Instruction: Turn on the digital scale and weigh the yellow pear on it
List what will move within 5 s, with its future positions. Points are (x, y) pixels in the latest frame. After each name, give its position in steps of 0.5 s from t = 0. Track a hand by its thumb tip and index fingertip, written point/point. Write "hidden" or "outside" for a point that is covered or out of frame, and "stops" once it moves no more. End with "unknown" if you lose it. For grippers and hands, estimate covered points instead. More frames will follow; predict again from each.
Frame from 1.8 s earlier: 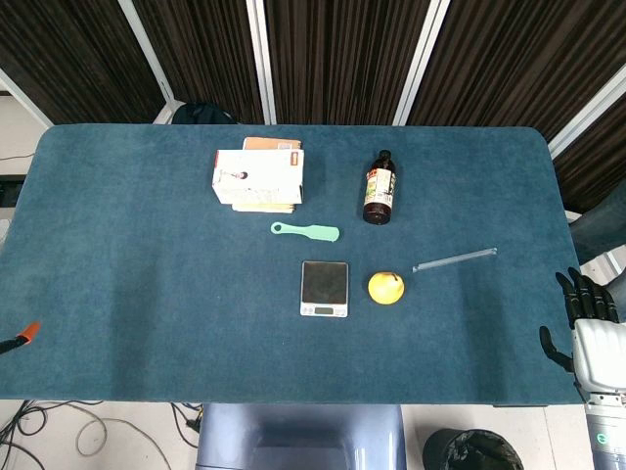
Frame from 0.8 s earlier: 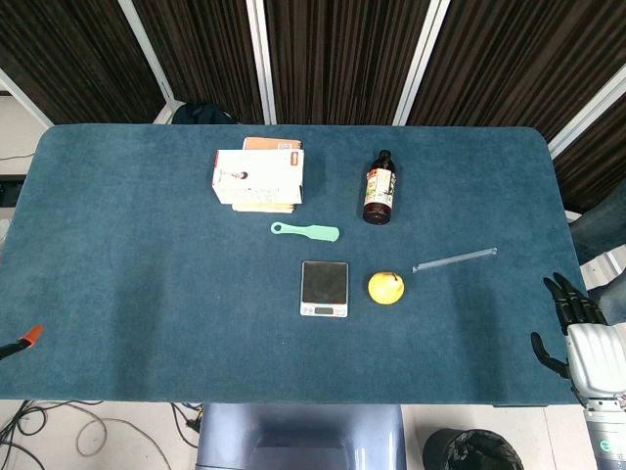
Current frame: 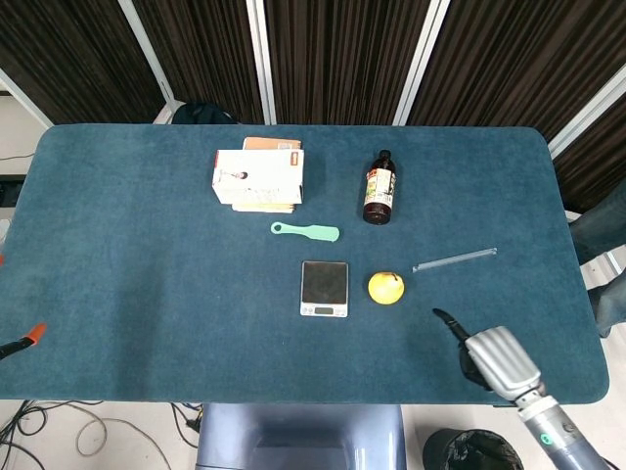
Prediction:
right robot hand: (463, 345)/(435, 310) (400, 358)/(371, 322) (371, 351)/(347, 313) (347, 345)/(327, 306) (333, 344)/(314, 306) (324, 346)/(303, 310) (318, 344)/(296, 311) (322, 344)/(301, 310) stops

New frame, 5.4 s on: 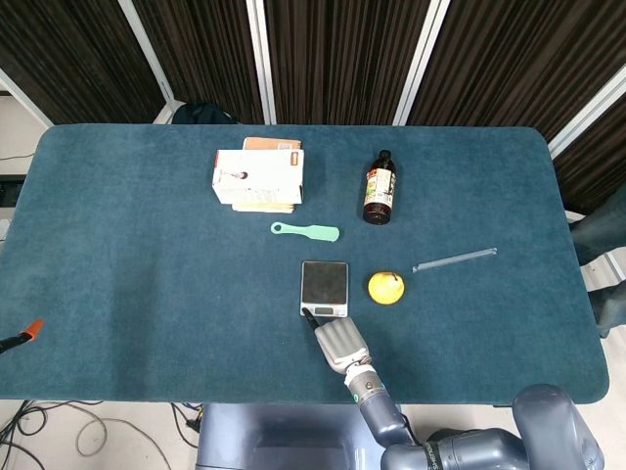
yellow pear: (385, 288) (385, 288) (385, 288) (385, 288) (385, 288) (385, 288) (385, 288) (385, 288) (383, 289) (376, 280) (339, 276)
right robot hand: (326, 346)/(304, 310) (325, 344)/(304, 309) (322, 338)/(303, 298) (336, 319)/(326, 270) (378, 287)/(385, 229) (393, 286)/(407, 234) (383, 299)/(396, 250) (378, 298)/(391, 251) (371, 298)/(384, 259) (363, 291)/(374, 251) (328, 289)/(334, 246)

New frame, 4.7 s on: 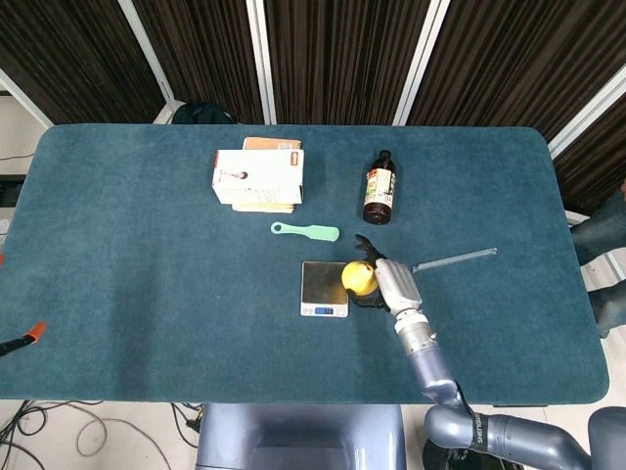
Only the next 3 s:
yellow pear: (360, 277) (325, 275) (322, 280) stops
right robot hand: (349, 290)/(357, 247) (314, 288)/(319, 245) (311, 292)/(316, 249) (311, 297)/(312, 245) (332, 298)/(332, 237) (414, 304)/(417, 241) (497, 345)/(505, 285)

